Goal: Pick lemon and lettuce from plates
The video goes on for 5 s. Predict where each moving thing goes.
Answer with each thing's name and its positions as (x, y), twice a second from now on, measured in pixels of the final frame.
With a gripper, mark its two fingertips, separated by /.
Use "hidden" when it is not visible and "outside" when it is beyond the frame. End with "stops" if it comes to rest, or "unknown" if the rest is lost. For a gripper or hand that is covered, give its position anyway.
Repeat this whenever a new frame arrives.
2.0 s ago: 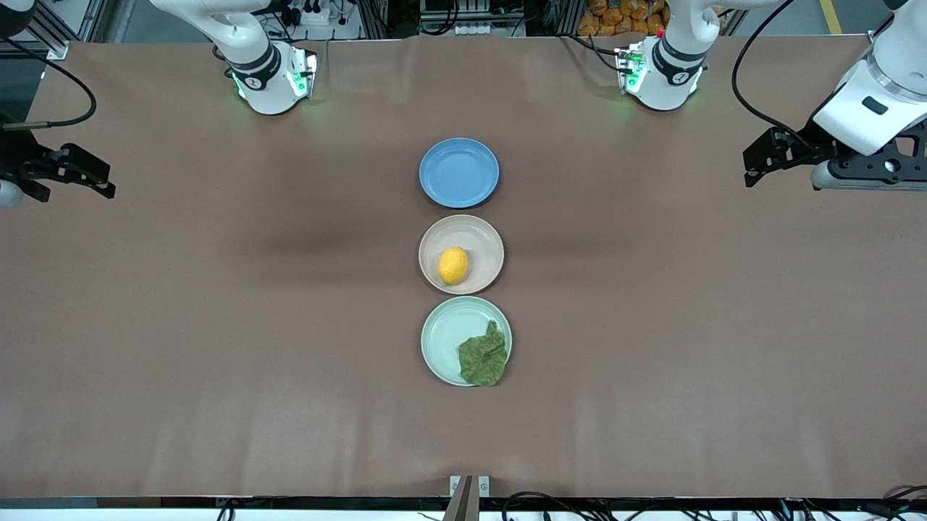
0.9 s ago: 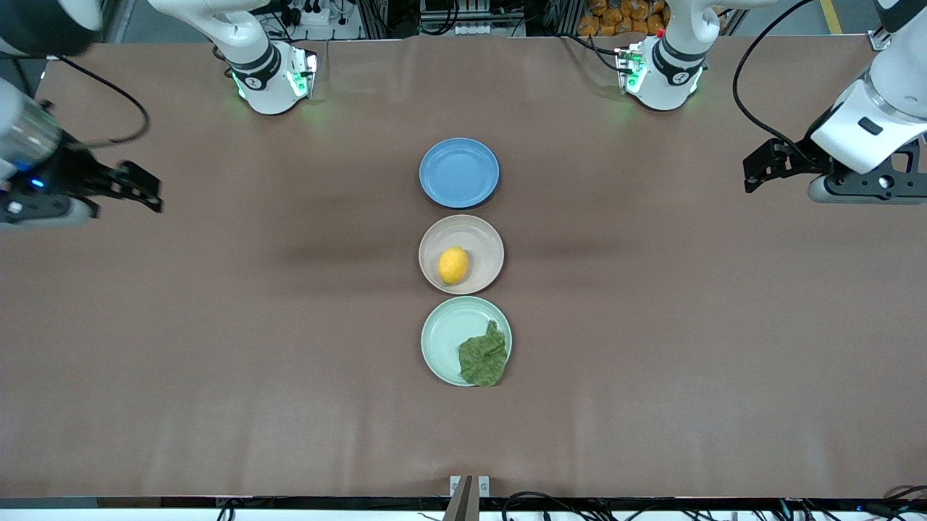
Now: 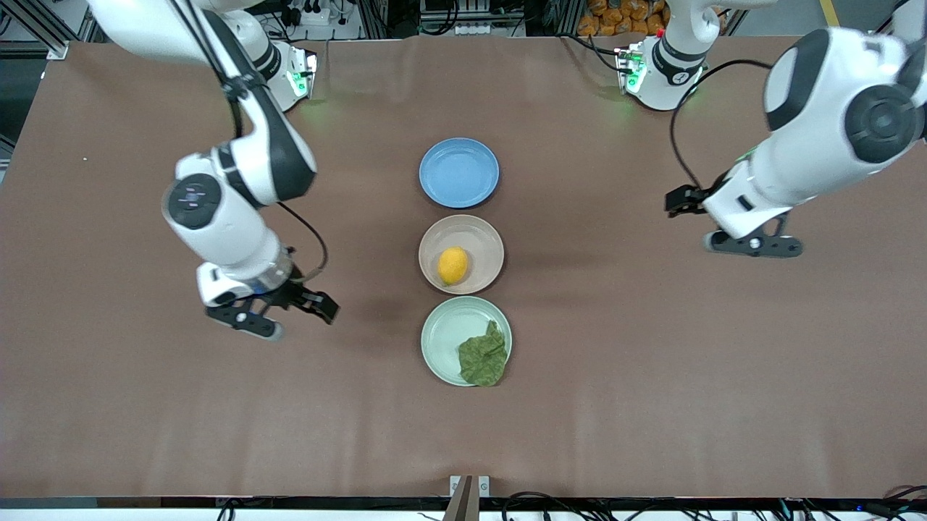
green lettuce leaf: (484, 356) (484, 356) (484, 356) (484, 356) (484, 356) (484, 356) (484, 356) (479, 358) (454, 371) (413, 373) (367, 354)
robot's left gripper: (671, 214)/(722, 218) (620, 221)/(666, 223) (583, 227)/(627, 229) (583, 230)/(628, 232) (578, 235)/(622, 235) (578, 235)/(622, 236) (577, 236)/(621, 236) (573, 238)/(616, 238) (568, 240)/(611, 239) (548, 249)/(591, 247) (505, 253)/(546, 246)
robot's right gripper: (291, 307)/(331, 320) (374, 303)/(406, 321) (416, 317)/(441, 338) (445, 342)/(465, 361) (456, 347)/(475, 365) (458, 345)/(479, 360) (469, 350)/(475, 354) (469, 353)/(472, 354) (444, 375)/(446, 376) (426, 380)/(428, 382) (396, 372)/(398, 374)

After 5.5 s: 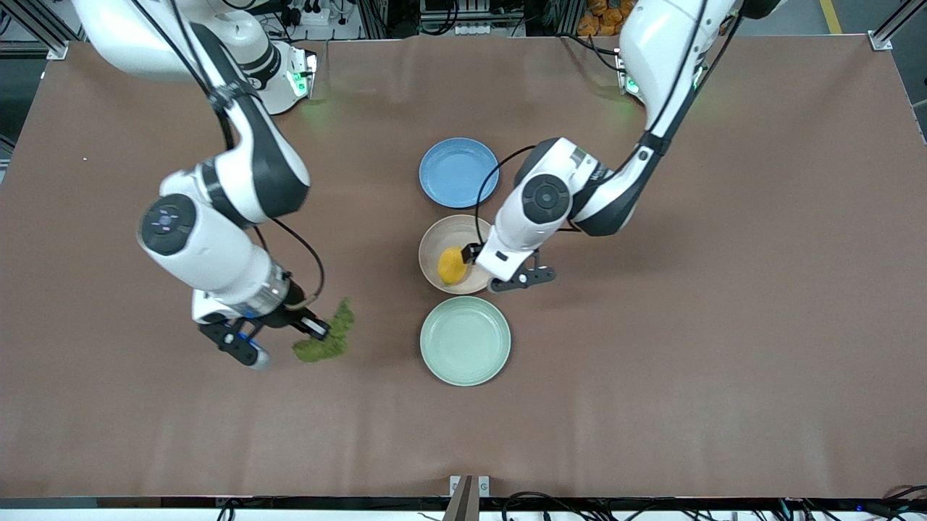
yellow lemon: (453, 266) (453, 266) (453, 266) (453, 266) (453, 266) hidden hidden hidden (649, 260) (682, 272) (688, 277)
green lettuce leaf: (326, 337) (268, 305) (238, 293) (215, 286) (218, 285) stops
robot's left gripper: (473, 261)/(511, 253) (452, 262)/(489, 255) (439, 264)/(476, 257) (436, 264)/(472, 257) (434, 268)/(461, 262) (438, 271)/(466, 265) (482, 266)/(512, 258) (550, 274)/(581, 267) (636, 261)/(669, 259) (678, 268)/(710, 270) (664, 279)/(694, 281)
robot's right gripper: (319, 333)/(321, 334) (253, 299)/(255, 300) (216, 286)/(218, 287) (204, 279)/(207, 280) (210, 279)/(213, 279) (217, 278)/(219, 279) (212, 281)/(217, 281) (191, 280)/(220, 281) (162, 267)/(202, 266) (147, 253)/(192, 248) (130, 247)/(180, 239)

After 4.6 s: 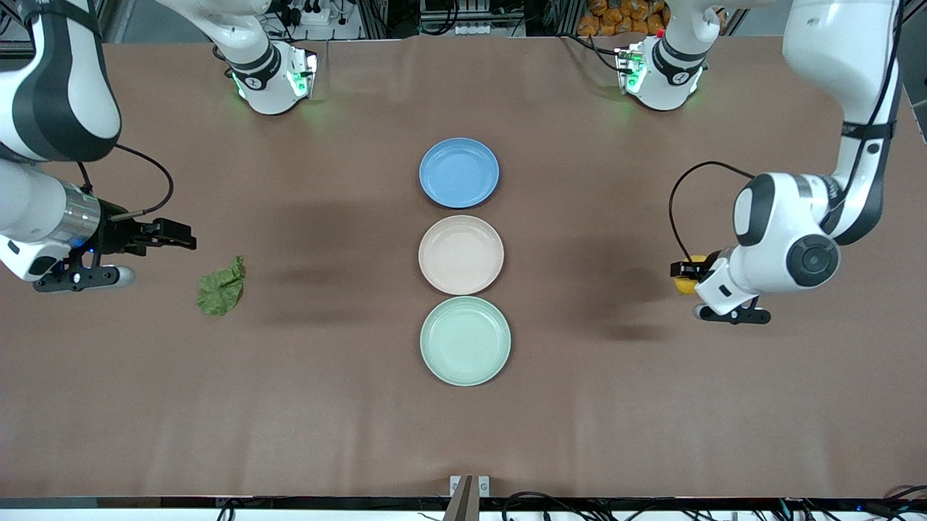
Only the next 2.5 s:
robot's left gripper: (677, 273)/(708, 275) (663, 280)/(694, 281) (677, 282)/(718, 284) (709, 273)/(757, 276) (757, 244)/(815, 246) (770, 203)/(833, 207)
robot's right gripper: (146, 250)/(193, 244) (122, 245)/(173, 237) (99, 225)/(153, 217) (69, 200)/(128, 194) (66, 195)/(126, 190) (61, 198)/(122, 193)

